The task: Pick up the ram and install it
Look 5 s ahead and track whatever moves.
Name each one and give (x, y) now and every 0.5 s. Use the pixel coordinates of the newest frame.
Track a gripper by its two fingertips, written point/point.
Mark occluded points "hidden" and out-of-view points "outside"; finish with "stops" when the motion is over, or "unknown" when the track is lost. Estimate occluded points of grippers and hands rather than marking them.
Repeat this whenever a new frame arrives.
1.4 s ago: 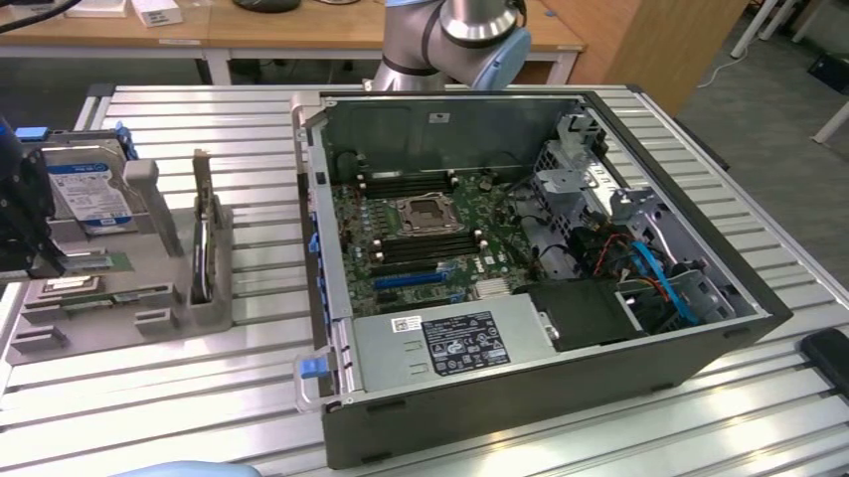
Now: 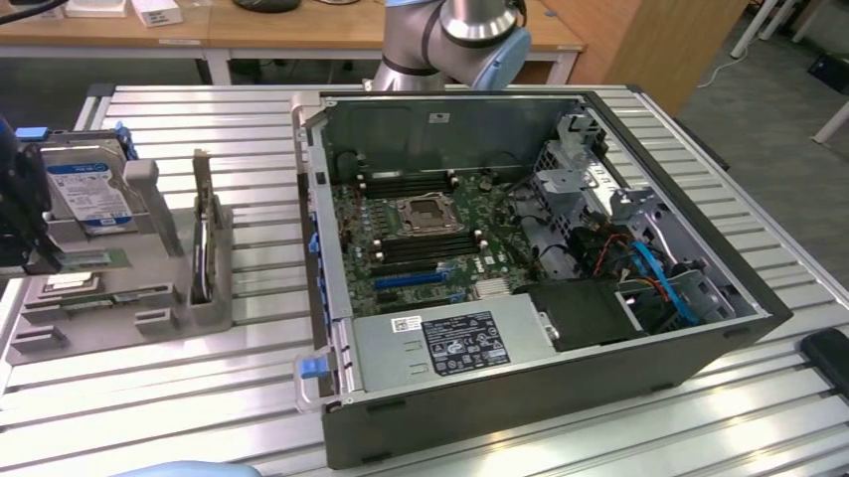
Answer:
green RAM stick: (40, 265) (36, 260) (32, 256) (27, 252) (23, 248) (17, 242) (11, 233) (6, 226) (2, 218) (1, 211) (0, 204)
gripper: (45, 265)/(44, 268) (41, 260)/(40, 264) (38, 256)/(36, 260) (35, 253)/(34, 256) (32, 249)/(30, 252) (26, 242)/(24, 246) (20, 235)/(18, 238) (14, 227)/(12, 230) (7, 220)/(5, 223) (1, 212)/outside outside

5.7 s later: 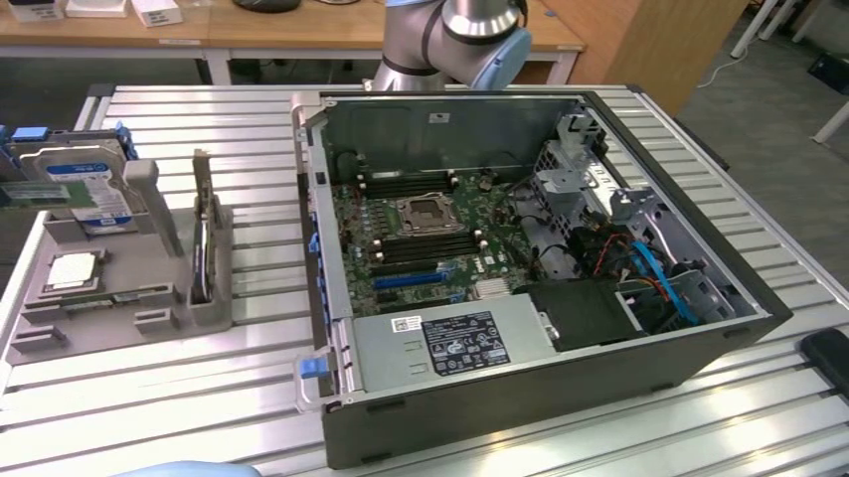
green RAM stick: (0, 197) (0, 196) (6, 194) (22, 193) (38, 191) (57, 190) (77, 189) (95, 187) (112, 186) (128, 185) (143, 184)
gripper: outside outside (14, 195)/(12, 199) (33, 194)/(31, 197) (52, 192)/(50, 196) (71, 191)/(70, 194) (91, 189)/(89, 193) (109, 188)/(108, 191) (125, 186)/(124, 190) (139, 185)/(138, 189) (153, 184)/(152, 188)

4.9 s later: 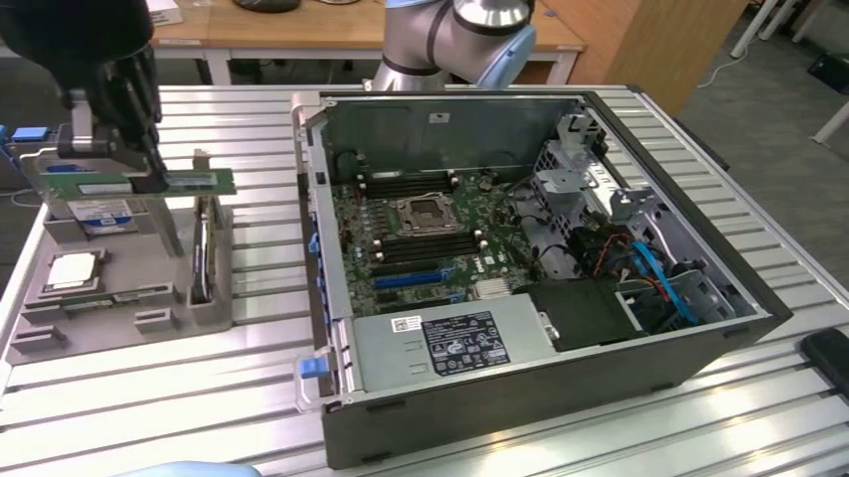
green RAM stick: (141, 184) (155, 183) (169, 181) (184, 180) (201, 179) (220, 178) (240, 176) (260, 175) (279, 173) (298, 172) (318, 170)
gripper: (151, 185)/(150, 188) (165, 184)/(164, 187) (179, 182)/(178, 186) (194, 181)/(193, 185) (211, 180)/(211, 183) (229, 179)/(229, 182) (248, 177)/(248, 180) (267, 175)/(266, 178) (285, 174)/(285, 177) (304, 172)/(304, 175) (323, 171)/(323, 174)

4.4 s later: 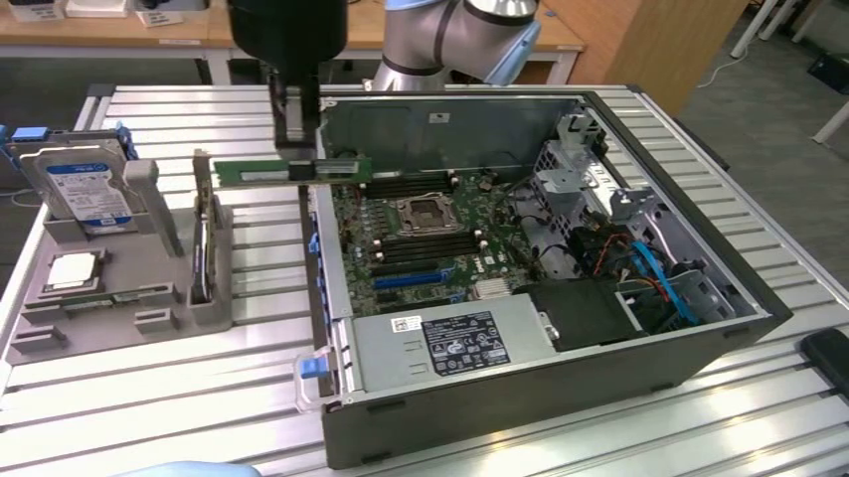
green RAM stick: (295, 172) (314, 170) (333, 169) (353, 167) (371, 165) (389, 164) (407, 163) (423, 162) (436, 161) (448, 160) (461, 159)
gripper: (300, 173)/(300, 176) (319, 171)/(319, 174) (337, 170)/(337, 172) (355, 168)/(355, 171) (373, 167)/(374, 170) (392, 165)/(392, 168) (409, 164)/(410, 167) (426, 163)/(427, 165) (443, 161)/(443, 164) (458, 160)/(458, 163) (464, 160)/(464, 163)

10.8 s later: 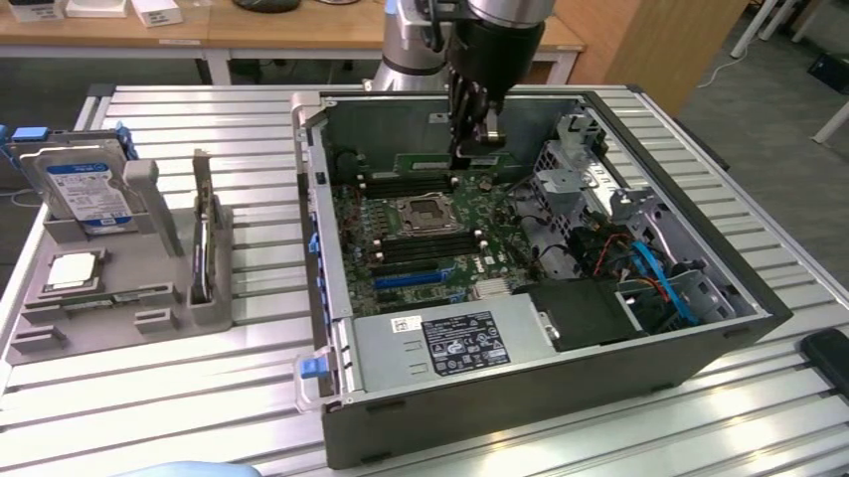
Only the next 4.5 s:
green RAM stick: (454, 163) (452, 168) (450, 173) (448, 177) (446, 181) (444, 186) (443, 189) (443, 191) (443, 193) (443, 198)
gripper: (451, 164)/(452, 167) (449, 169)/(450, 172) (447, 174)/(448, 176) (445, 178)/(446, 180) (444, 182)/(444, 184) (442, 187)/(443, 189) (441, 191)/(441, 193) (441, 191)/(442, 193) (441, 193)/(442, 196) (441, 199)/(442, 201)

